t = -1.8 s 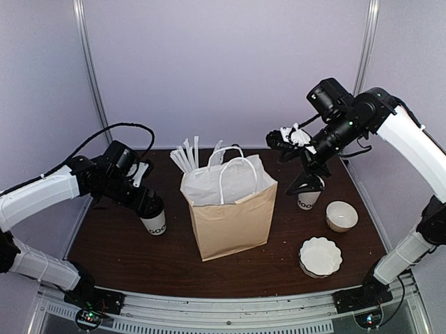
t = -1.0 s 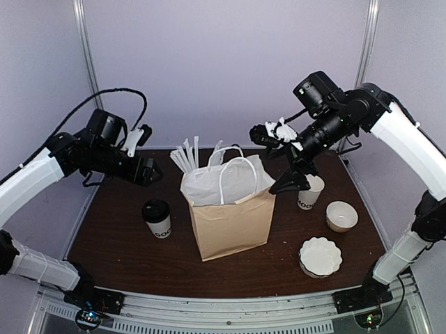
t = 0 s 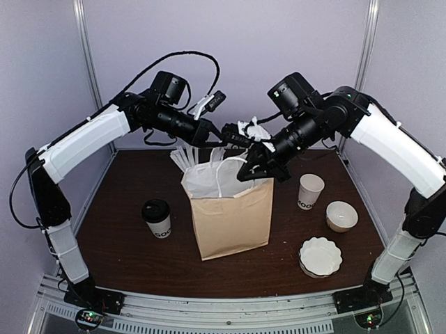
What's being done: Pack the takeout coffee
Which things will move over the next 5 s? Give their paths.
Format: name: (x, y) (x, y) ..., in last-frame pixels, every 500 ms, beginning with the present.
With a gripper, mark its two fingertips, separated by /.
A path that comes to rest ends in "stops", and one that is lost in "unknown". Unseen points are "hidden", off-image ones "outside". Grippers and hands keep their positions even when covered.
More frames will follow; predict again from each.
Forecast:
brown paper bag: (229, 205) (229, 182) (223, 179) (223, 198) (229, 235) (228, 233) (226, 232) (215, 224) (207, 228) (209, 246) (215, 237)
brown cardboard cup carrier: hidden hidden hidden hidden (229, 255) hidden hidden hidden (208, 236) (210, 259) (215, 248)
robot's left gripper: (227, 145)/(227, 145) (219, 91)/(219, 91) (217, 100)/(217, 100) (216, 118)/(219, 119) (192, 122)/(209, 135) (202, 169)/(212, 186) (211, 188)/(211, 189) (212, 177)/(212, 177) (206, 203)/(206, 203) (201, 246)/(201, 247) (210, 199)/(210, 199)
robot's right gripper: (240, 178)/(240, 178) (246, 115)/(246, 115) (239, 125)/(239, 125) (237, 141)/(236, 134) (264, 183)/(252, 145) (275, 221)/(259, 189) (285, 217)/(270, 184) (296, 190)/(293, 163) (294, 190)/(292, 163) (294, 194)/(292, 168) (296, 198)/(295, 171)

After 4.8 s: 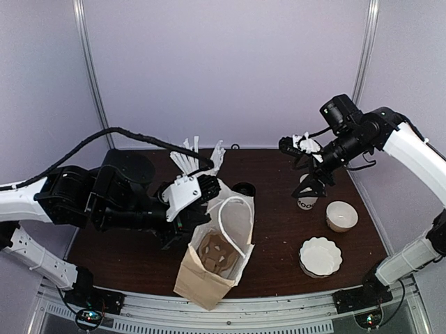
brown paper bag: (217, 245) (213, 222) (208, 203) (221, 204) (217, 225) (218, 244) (214, 249) (232, 232) (228, 221) (212, 214) (206, 211)
brown cardboard cup carrier: (216, 255) (213, 233) (210, 212) (220, 213) (217, 224) (216, 233) (217, 235) hidden hidden hidden hidden
robot's left gripper: (208, 217)/(208, 217) (209, 177)/(209, 177) (212, 154)/(212, 154) (217, 164)/(217, 164) (210, 198)/(210, 198) (205, 241)/(205, 241) (203, 242)/(203, 242) (225, 200)/(225, 200) (219, 192)/(219, 192) (179, 177)/(187, 185) (160, 149)/(182, 169)
robot's right gripper: (293, 195)/(292, 169) (297, 194)/(298, 167) (296, 194)/(297, 168) (295, 196)/(296, 170) (294, 197)/(295, 171) (291, 200)/(292, 175) (288, 201)/(288, 178) (297, 196)/(298, 170) (298, 196)/(299, 170) (295, 198)/(295, 172) (282, 201)/(277, 173)

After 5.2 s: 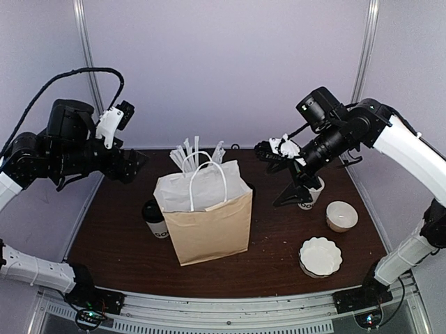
white coffee cup with black lid: (157, 219) (157, 219) (157, 219) (157, 219) (151, 213) (135, 220) (174, 242) (236, 263) (252, 266) (256, 268) (257, 268)
robot's left gripper: (124, 145)/(150, 161) (136, 194)/(156, 207) (144, 201)/(163, 212) (148, 203)/(165, 213) (145, 204)/(159, 213) (114, 193)/(127, 205) (148, 235)/(151, 259) (237, 244)/(243, 267) (248, 248)/(255, 268) (256, 240)/(266, 267) (272, 210)/(281, 247)
robot's right gripper: (275, 204)/(267, 174) (276, 209)/(267, 178) (276, 211)/(268, 180) (277, 213)/(269, 183) (277, 214)/(270, 183) (290, 200)/(287, 171) (293, 196)/(292, 168) (298, 198)/(298, 170) (300, 201)/(300, 172) (304, 202)/(304, 172) (304, 224)/(298, 195)

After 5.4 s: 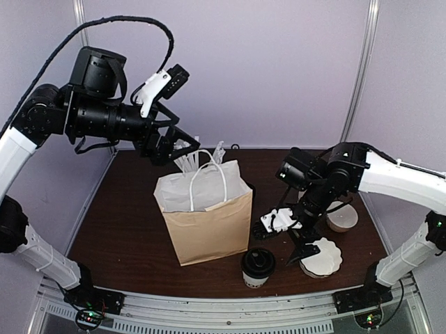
white coffee cup with black lid: (257, 268) (257, 268) (257, 268) (257, 268) (258, 267) (272, 250) (294, 205) (293, 168) (276, 151) (257, 154) (231, 183)
robot's left gripper: (180, 123)/(200, 148) (159, 141)/(182, 160) (155, 142)/(179, 161) (155, 143)/(179, 161) (154, 142)/(178, 160) (163, 153)/(182, 176) (173, 167)/(185, 189) (176, 161)/(191, 183) (181, 159)/(193, 175) (196, 179)/(199, 183) (197, 179)/(198, 181)
robot's right gripper: (288, 264)/(271, 234) (275, 271)/(257, 242) (268, 273)/(251, 246) (267, 272)/(251, 247) (267, 275)/(251, 250) (277, 262)/(264, 240) (316, 207)/(313, 182) (298, 164)/(300, 141) (294, 153)/(297, 131) (264, 164)/(262, 136) (250, 195)/(244, 164)

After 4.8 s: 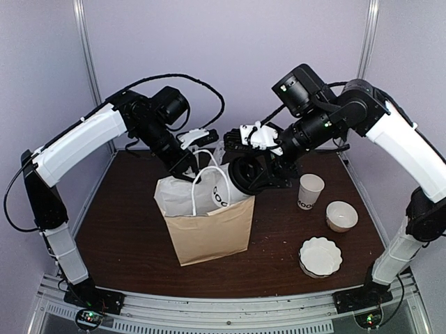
brown paper bag: (206, 213) (206, 217) (207, 222) (207, 223) (207, 224) (208, 224) (209, 223) (211, 223) (208, 223) stops
white coffee cup with black lid: (236, 182) (220, 186) (216, 218) (222, 208) (228, 197) (234, 187) (240, 182) (242, 182) (241, 182) (240, 183) (238, 184)
robot's left gripper: (197, 180)/(199, 182) (201, 184)/(202, 185) (198, 182)/(202, 186) (203, 189)/(204, 191) (203, 191)/(204, 192) (202, 190)/(202, 190) (201, 189)/(201, 189) (193, 171)/(202, 184) (193, 187)/(203, 205) (195, 196)/(212, 215) (224, 215)/(234, 236)
robot's right gripper: (251, 188)/(246, 159) (236, 194)/(228, 160) (229, 225)/(217, 193) (244, 207)/(235, 173) (242, 198)/(236, 167) (244, 193)/(241, 162) (250, 188)/(248, 158) (252, 188)/(251, 159) (250, 188)/(249, 158) (250, 190)/(249, 161) (248, 190)/(246, 161)

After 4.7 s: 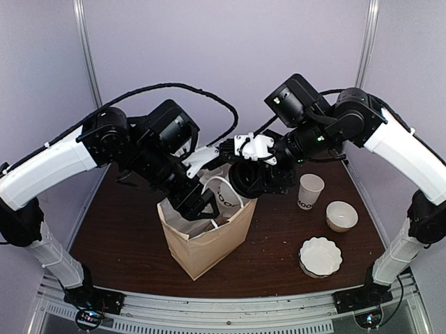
brown paper bag: (206, 223) (204, 223) (207, 225) (216, 232) (222, 231) (224, 237) (225, 236) (229, 247) (230, 249) (230, 248) (233, 255)
white coffee cup with black lid: (240, 184) (236, 184) (230, 193) (239, 220) (248, 227) (256, 232) (256, 231) (258, 241) hidden hidden hidden
brown cardboard cup carrier: (211, 240) hidden hidden (215, 244) (219, 244) (220, 246) (220, 244) (222, 248) stops
robot's left gripper: (202, 198)/(218, 217) (228, 219)/(236, 241) (207, 215)/(214, 246) (159, 156)/(176, 189) (166, 170)/(188, 186) (182, 164)/(199, 185) (183, 199)/(196, 229) (204, 212)/(211, 240) (210, 215)/(214, 245) (213, 219)/(215, 250) (203, 192)/(207, 233)
robot's right gripper: (250, 191)/(248, 162) (247, 191)/(246, 162) (237, 198)/(234, 168) (251, 224)/(242, 195) (261, 233)/(246, 206) (265, 245)/(245, 219) (264, 241)/(246, 215) (273, 250)/(253, 227) (265, 250)/(246, 229) (256, 247)/(239, 225) (259, 255)/(243, 234)

